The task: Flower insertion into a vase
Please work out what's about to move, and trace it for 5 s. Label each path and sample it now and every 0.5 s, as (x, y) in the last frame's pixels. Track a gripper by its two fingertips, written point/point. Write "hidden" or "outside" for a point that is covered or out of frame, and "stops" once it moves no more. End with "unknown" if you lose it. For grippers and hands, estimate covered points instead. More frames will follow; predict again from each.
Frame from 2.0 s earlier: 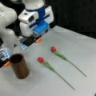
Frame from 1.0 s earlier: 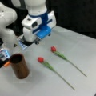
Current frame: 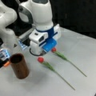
red tulip with green stem: (55, 72) (55, 72) (55, 72) (55, 72) (55, 72) (55, 72) (55, 72) (55, 72) (56, 72) (55, 72) (54, 68)
gripper: (44, 54)/(53, 47) (47, 63)/(56, 55) (48, 68)/(57, 61) (49, 72)/(57, 64) (49, 73)/(57, 65) (49, 74)/(58, 67) (50, 75)/(58, 68) (52, 74)/(57, 69) (53, 73)/(55, 71) (53, 71)/(54, 70) (52, 68)/(53, 67)

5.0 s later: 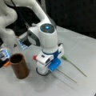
red tulip with green stem: (54, 68) (52, 60) (49, 53) (44, 45) (37, 39) (29, 33) (17, 33) (8, 37) (3, 41) (1, 40) (1, 39)
gripper: (52, 68)/(53, 67) (51, 60)/(51, 60) (47, 52)/(47, 52) (43, 46)/(43, 45) (36, 40)/(37, 39) (28, 34)/(29, 34) (18, 35)/(18, 34) (7, 37)/(7, 37) (1, 42)/(2, 42) outside outside

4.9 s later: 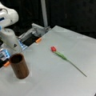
red tulip with green stem: (1, 39) (2, 38) (2, 38) (3, 38) (4, 39) (5, 40) (5, 41) (6, 42) (6, 43) (7, 45) (9, 49)
gripper: outside outside outside/(0, 36) outside outside/(0, 36) outside outside (0, 38)/(1, 37) (2, 41)/(3, 40) (5, 44)/(5, 43) (8, 49)/(9, 49)

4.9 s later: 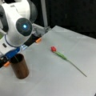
red tulip with green stem: (9, 48) (10, 51) (10, 51) stops
gripper: (7, 48)/(8, 48) (10, 50)/(11, 50) (6, 53)/(15, 47) (9, 50)/(21, 42) (16, 45)/(27, 37) (28, 40)/(38, 32) (40, 39)/(49, 32) (53, 41)/(61, 34) (59, 46)/(67, 39) (60, 52)/(68, 46) (61, 56)/(69, 49)

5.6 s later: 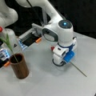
red tulip with green stem: (68, 61) (68, 61) (68, 61) (68, 61) (68, 61) (68, 59) (67, 56) (67, 50) (66, 43) (62, 37) (55, 34)
gripper: (62, 62)/(70, 55) (63, 64)/(70, 57) (64, 64)/(71, 58) (64, 64)/(70, 58) (66, 62)/(68, 60) (67, 61)/(68, 60) (66, 56)/(67, 55) (66, 50)/(67, 50) (65, 44)/(65, 43) (60, 36)/(61, 36) (55, 35)/(56, 34)

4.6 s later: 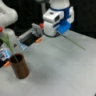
red tulip with green stem: (11, 51) (11, 51) (11, 51) (11, 51) (11, 51) (11, 51) (10, 51) (9, 52) (12, 50) stops
red tulip with green stem: (61, 35) (54, 34) (38, 33) (27, 33) (16, 33) (9, 34) (6, 35) (3, 37) (3, 36) (3, 37) (2, 36)
gripper: (60, 36)/(60, 35) (52, 35)/(53, 34) (37, 34)/(37, 34) (21, 34)/(22, 34) (11, 33)/(12, 33) (8, 35)/(9, 35) (5, 37)/(5, 37) (2, 38)/(3, 38) (2, 36)/(2, 36) (2, 37)/(2, 36) outside/(0, 36)

